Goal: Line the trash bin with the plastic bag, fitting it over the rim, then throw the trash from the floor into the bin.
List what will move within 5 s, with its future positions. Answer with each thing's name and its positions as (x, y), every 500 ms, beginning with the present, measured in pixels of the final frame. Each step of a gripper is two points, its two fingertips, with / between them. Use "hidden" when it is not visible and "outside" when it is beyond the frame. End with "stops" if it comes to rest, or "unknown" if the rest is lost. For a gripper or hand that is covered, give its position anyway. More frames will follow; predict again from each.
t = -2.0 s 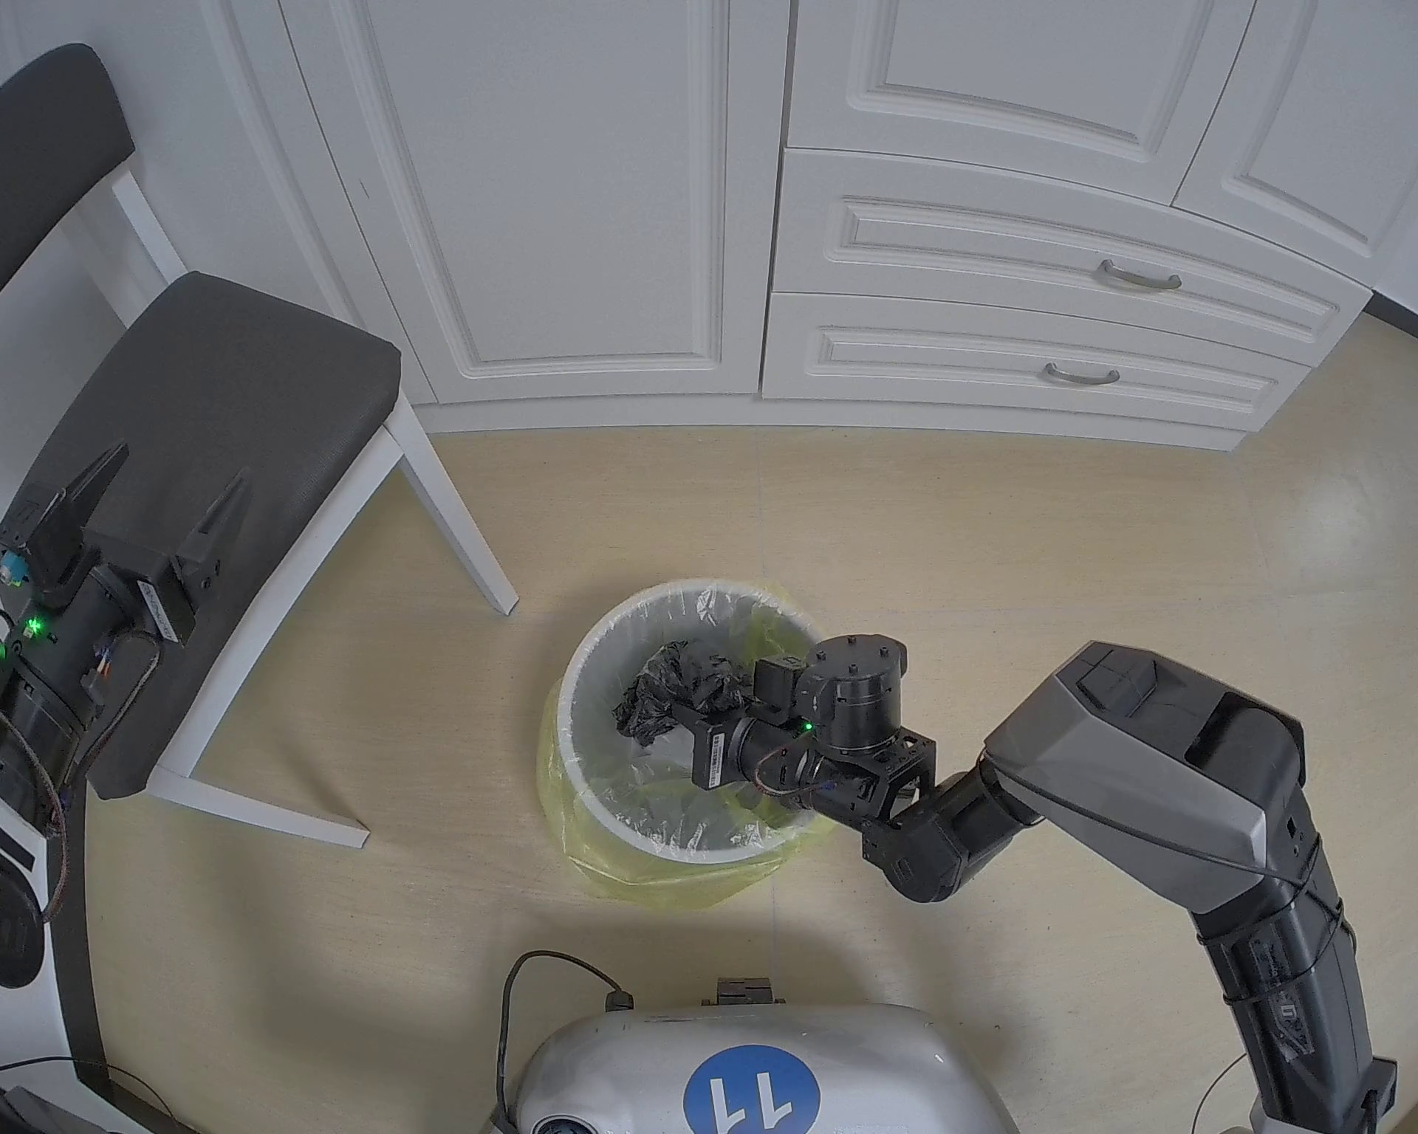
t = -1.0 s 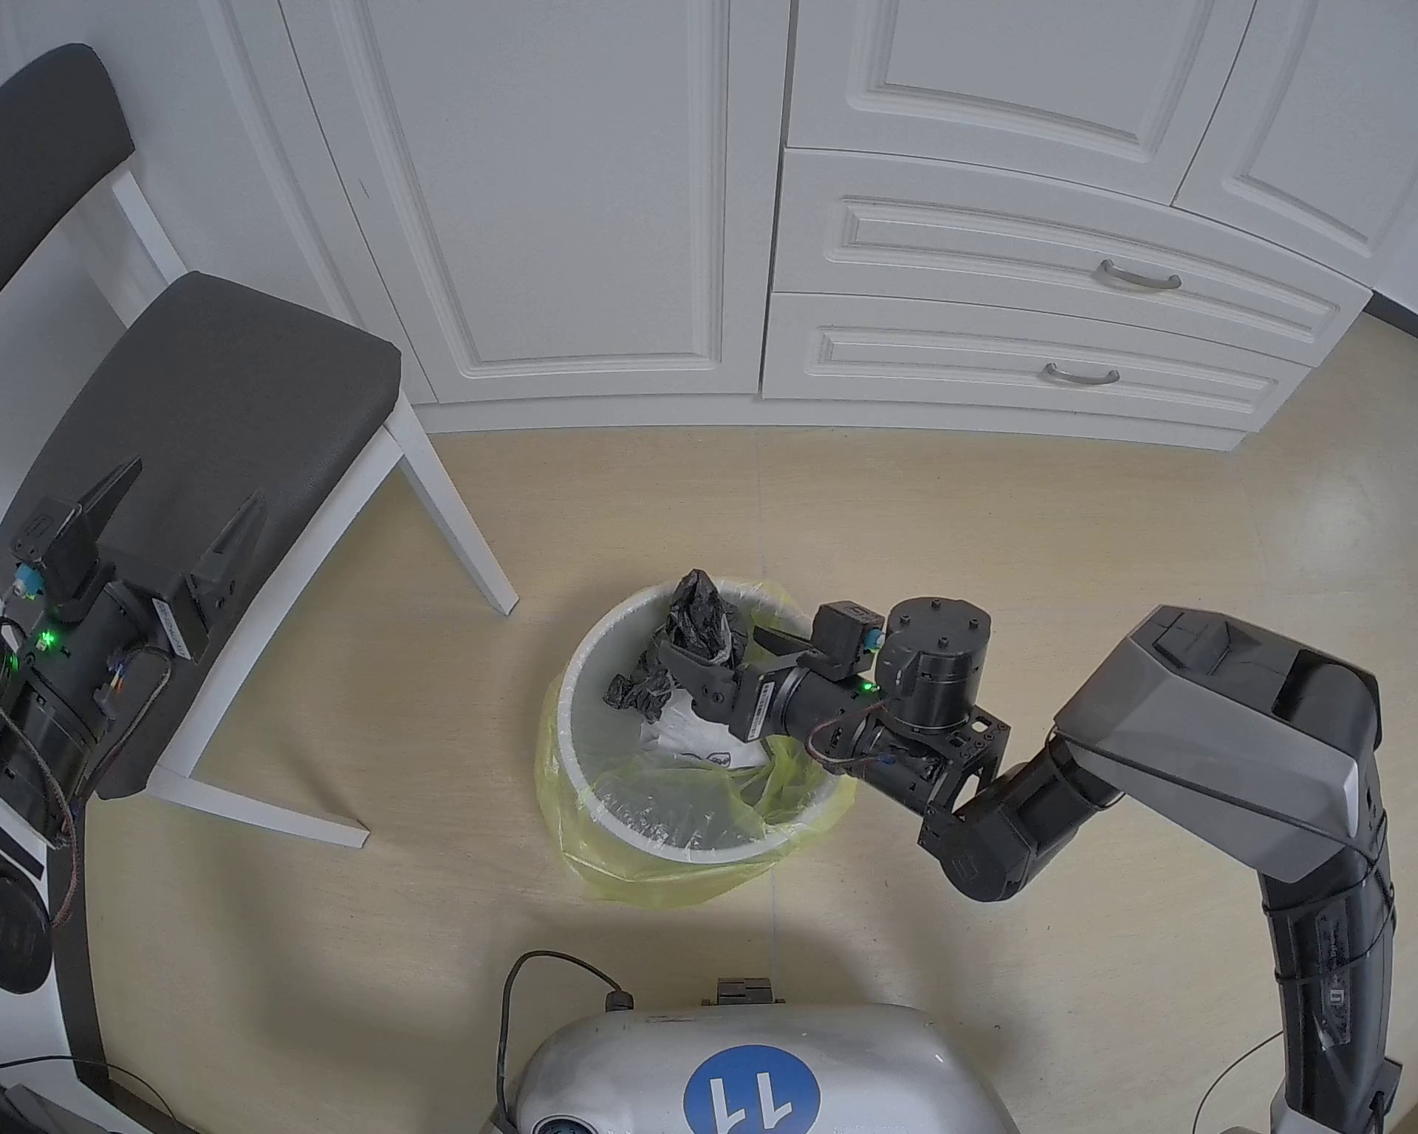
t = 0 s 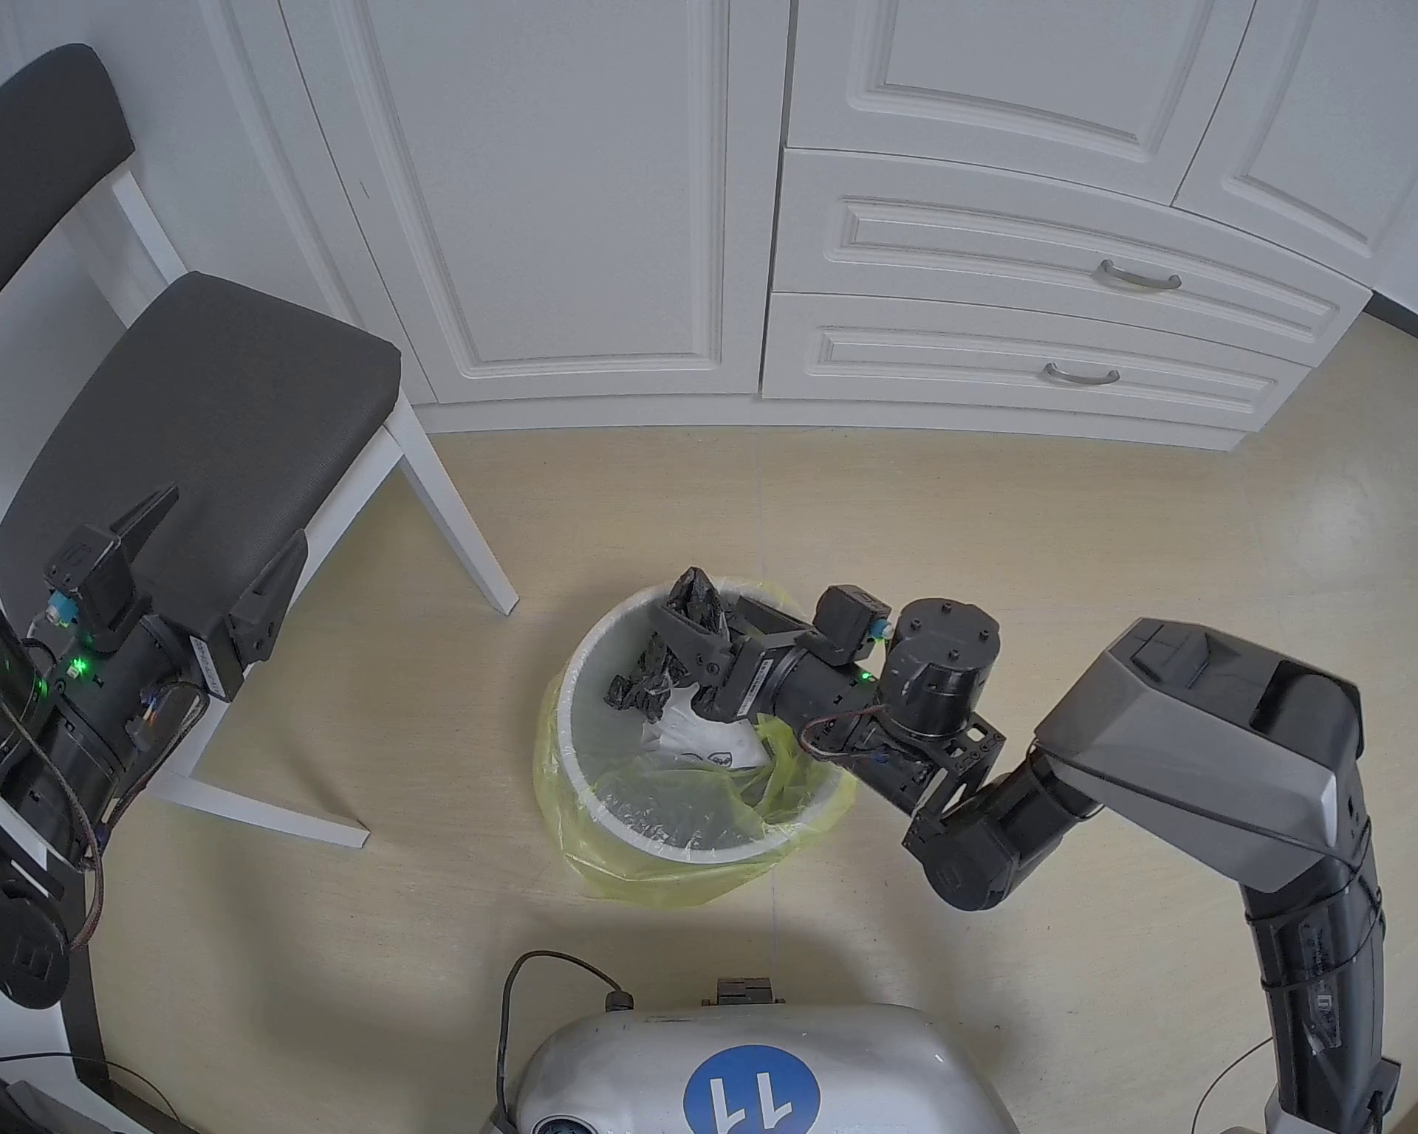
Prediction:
crumpled black plastic: (682, 651) (667, 667) (666, 680) (667, 688) (679, 677) (685, 675) stops
robot's left gripper: (175, 495)/(298, 540) (182, 502)/(304, 548) (187, 506)/(308, 552) (191, 513)/(311, 557) (194, 519)/(313, 563) (193, 519)/(312, 563) (223, 542)/(342, 591) (279, 562)/(398, 618) (424, 701)/(533, 758) (467, 749)/(554, 753) (466, 749)/(547, 743)
robot's right gripper: (654, 617)/(738, 611) (681, 647)/(685, 646) (682, 675)/(686, 674) (682, 682)/(686, 681) (670, 631)/(745, 624) (773, 569)/(853, 561) (877, 608)/(959, 587) (972, 581)/(1068, 562) (973, 605)/(1073, 583) (950, 637)/(1047, 612) (937, 658)/(1033, 632)

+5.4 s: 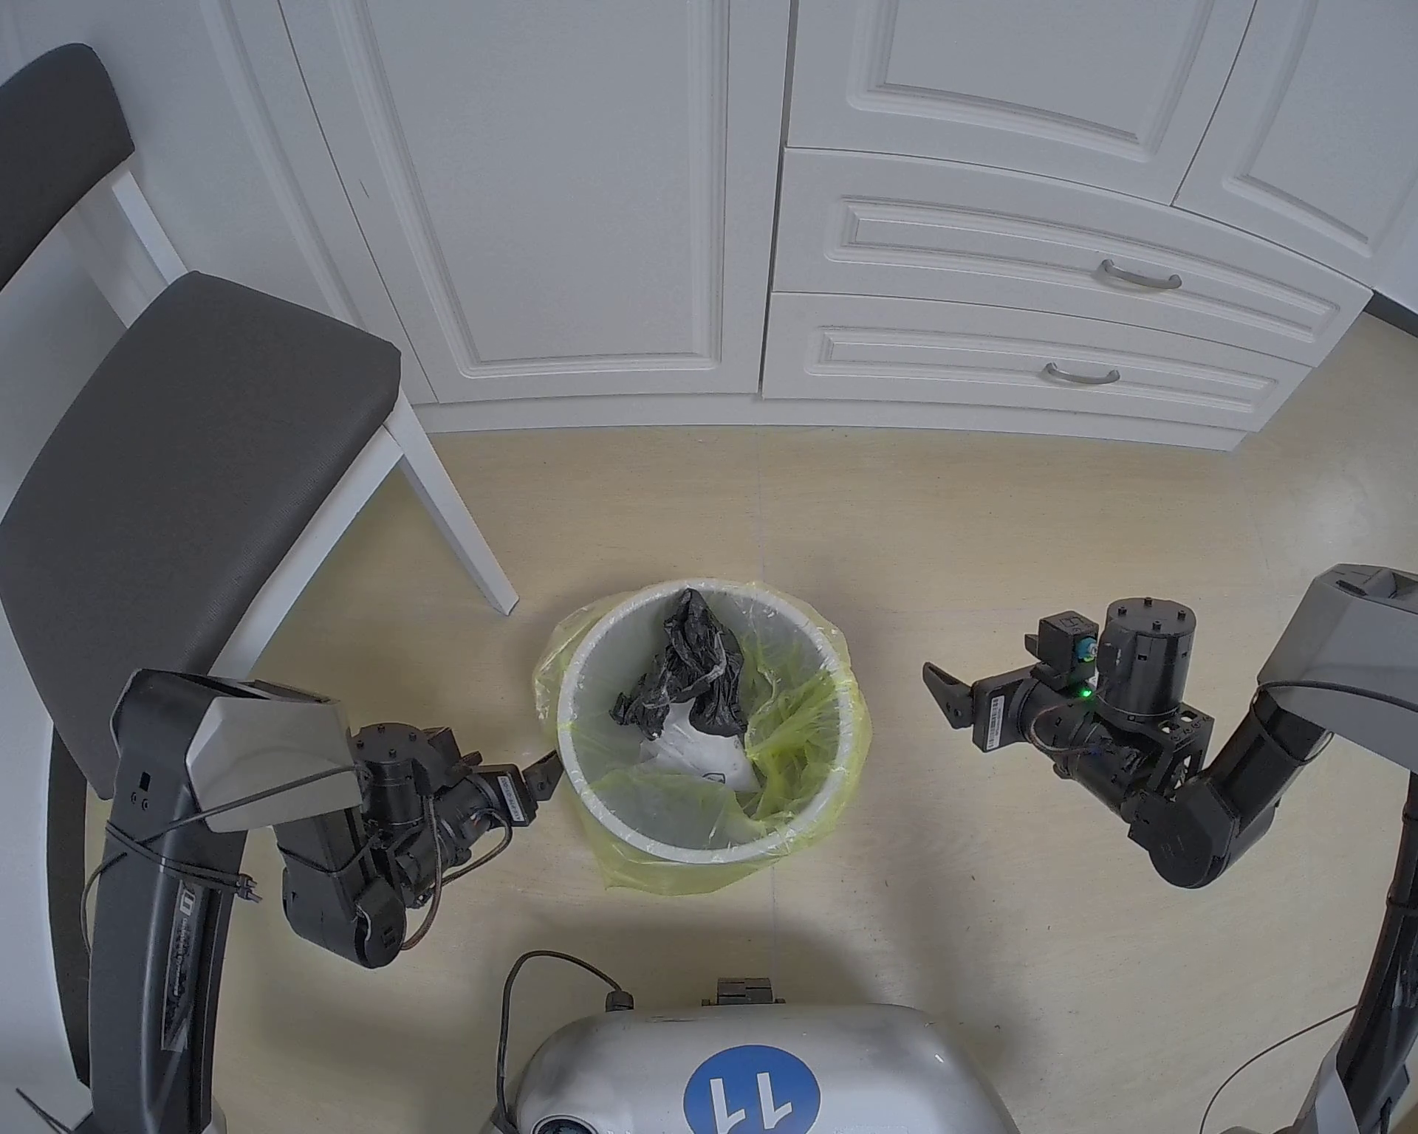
robot's left gripper: (480, 760)/(562, 754) (499, 794)/(583, 789) (434, 762)/(522, 771) (442, 709)/(528, 701) (503, 762)/(590, 758) (488, 765)/(576, 762) (425, 720)/(524, 740) (411, 653)/(522, 687) (405, 506)/(528, 533) (269, 317)/(398, 317) (18, 118)/(117, 50)
robot's right gripper: (930, 674)/(1026, 646) (921, 684)/(1017, 654) (920, 682)/(1016, 653) (919, 674)/(1015, 646) (919, 676)/(1015, 647) (912, 684)/(1009, 654) (907, 683)/(1007, 644) (941, 661)/(1045, 614) (1047, 586)/(1143, 565) (1129, 319)/(1225, 330) (1265, 97)/(1358, 145)

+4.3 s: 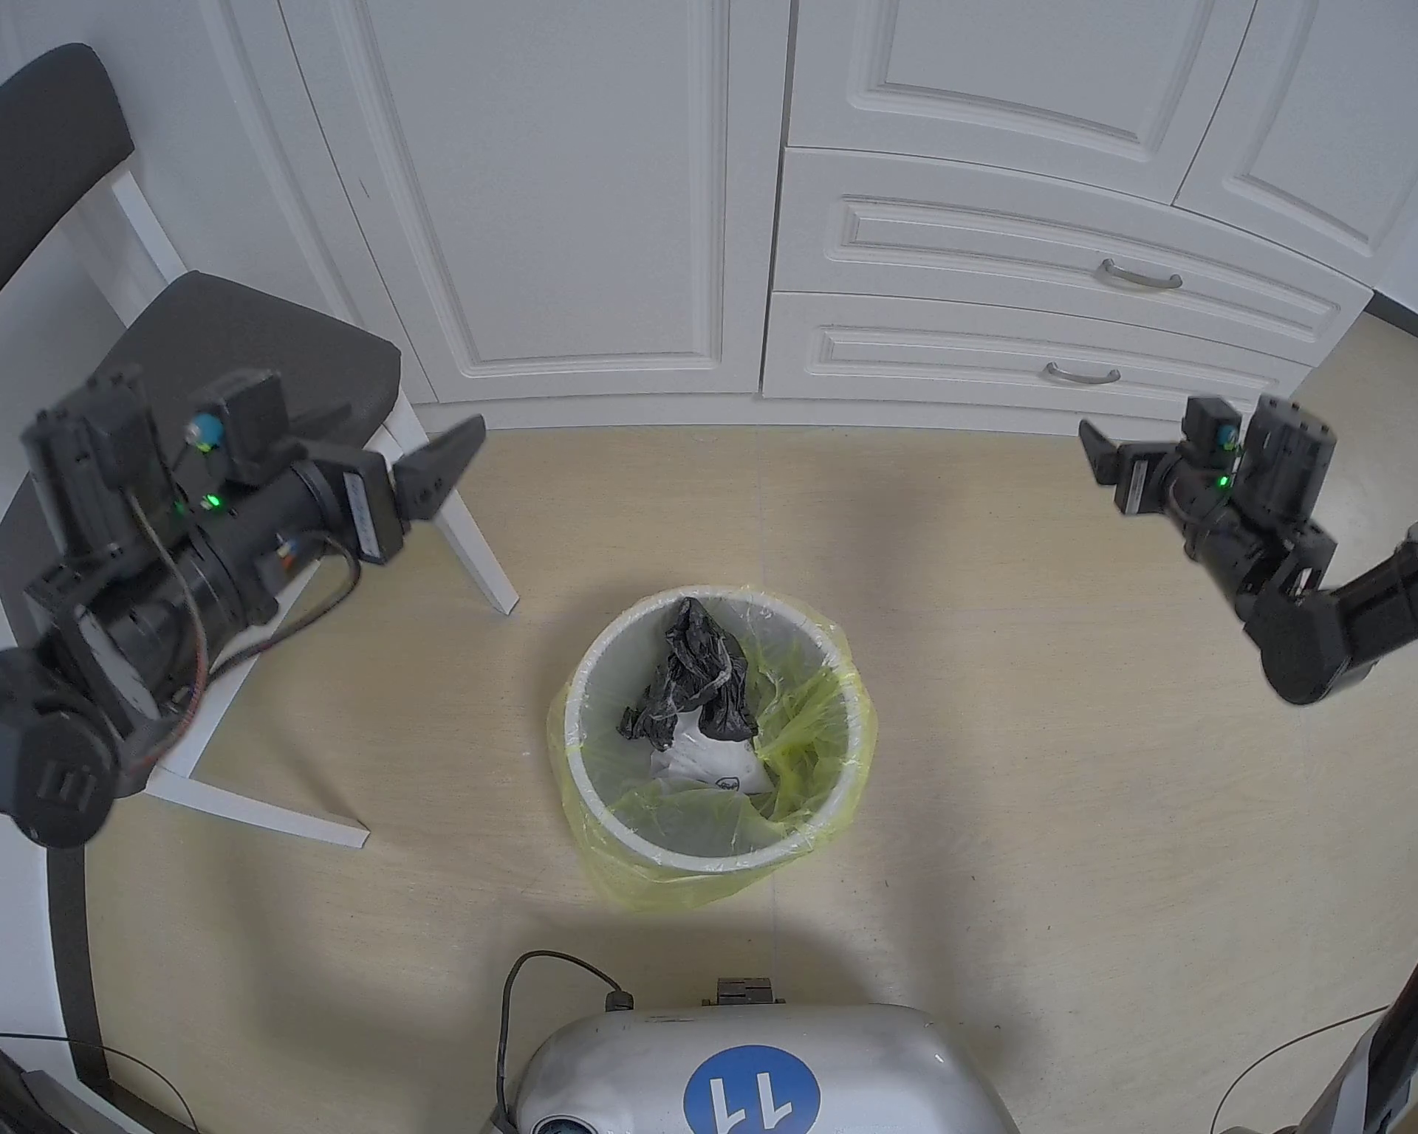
robot's left gripper: (347, 411)/(475, 427) (106, 163)/(217, 117) outside/(18, 20) outside outside outside outside (24, 914)/(121, 979) (69, 947)/(171, 1012) (121, 977)/(232, 1077) (44, 944)/(145, 990)
robot's right gripper: (1086, 430)/(1182, 428) (1203, 175)/(1299, 207) (1367, 32)/outside outside outside outside outside outside (1325, 960)/(1401, 913) stops

